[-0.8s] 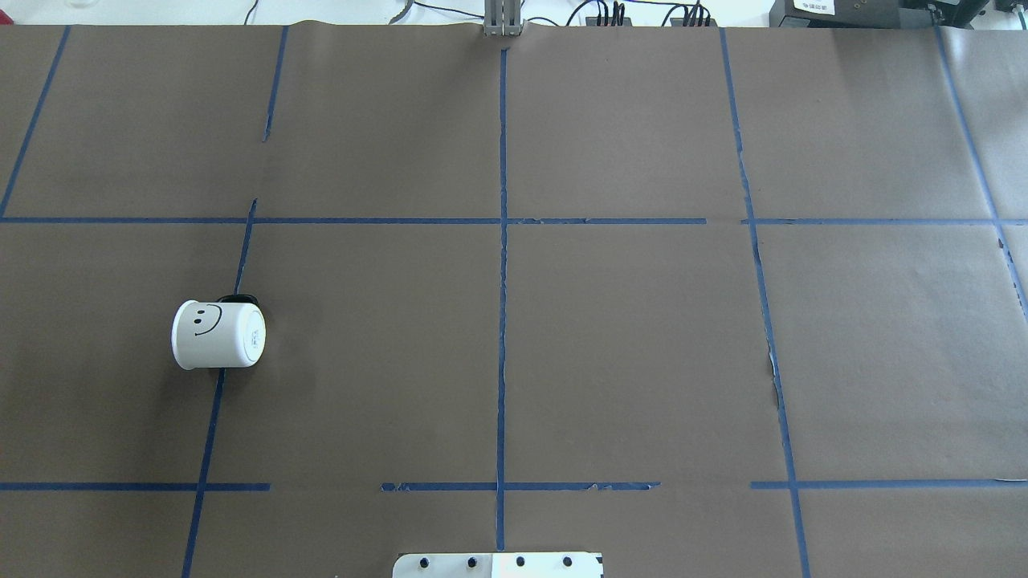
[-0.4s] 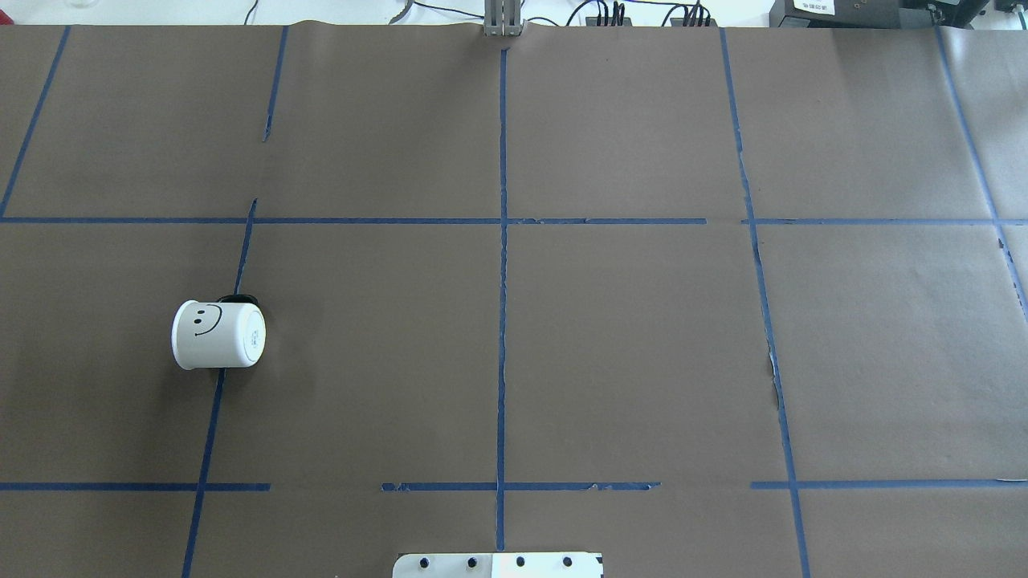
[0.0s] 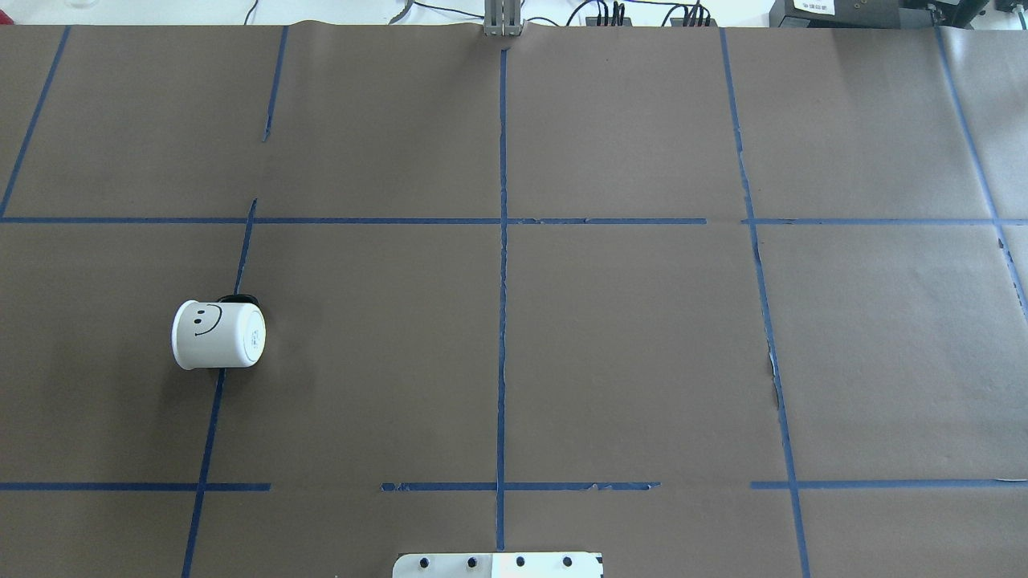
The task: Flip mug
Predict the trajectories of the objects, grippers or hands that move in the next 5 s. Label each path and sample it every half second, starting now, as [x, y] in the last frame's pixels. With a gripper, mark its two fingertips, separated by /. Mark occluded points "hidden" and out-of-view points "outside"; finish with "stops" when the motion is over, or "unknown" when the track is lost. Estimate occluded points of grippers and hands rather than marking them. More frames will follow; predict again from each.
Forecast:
white smiley mug: [218, 334] [218, 334] [218, 334] [218, 334] [218, 334] [222, 333] [231, 333] [270, 317] [303, 284] [353, 251] [406, 260]
robot's left gripper: outside outside [89, 244]/[141, 243] [154, 291]/[181, 284] [152, 316]/[164, 313] [201, 318]/[207, 313] [234, 323]/[236, 320] [272, 309]/[272, 308] [314, 276]/[315, 274] [377, 232]/[379, 230] [436, 241]/[439, 240]

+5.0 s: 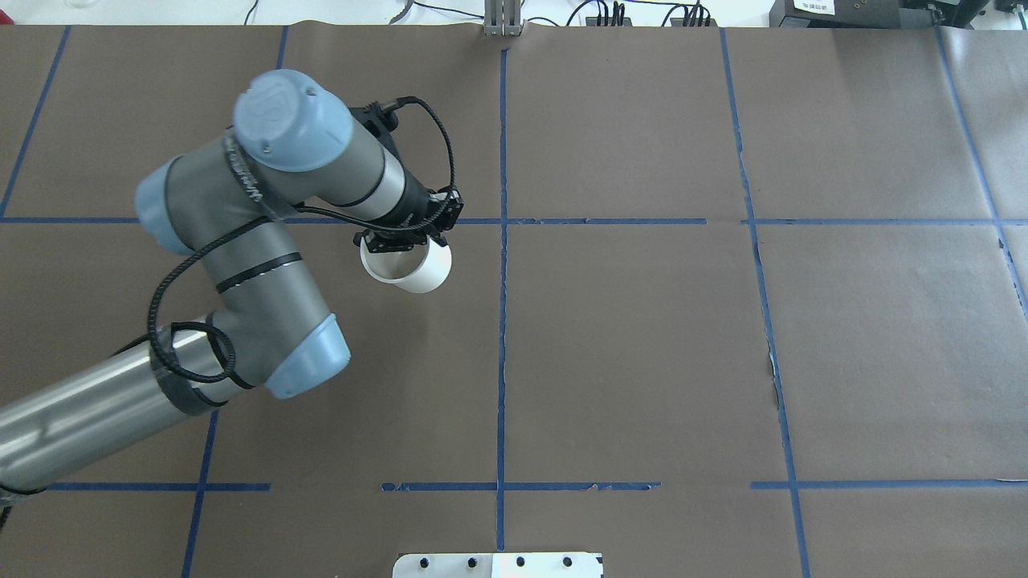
white smiley mug: [406, 260] [435, 280] [464, 300] [491, 320] stops
robot's left gripper: [436, 241]/[439, 240] [500, 294]/[502, 293] [515, 314]/[519, 313] [482, 285]/[537, 264] [338, 192]/[410, 179] [39, 113]/[113, 133] outside outside stops

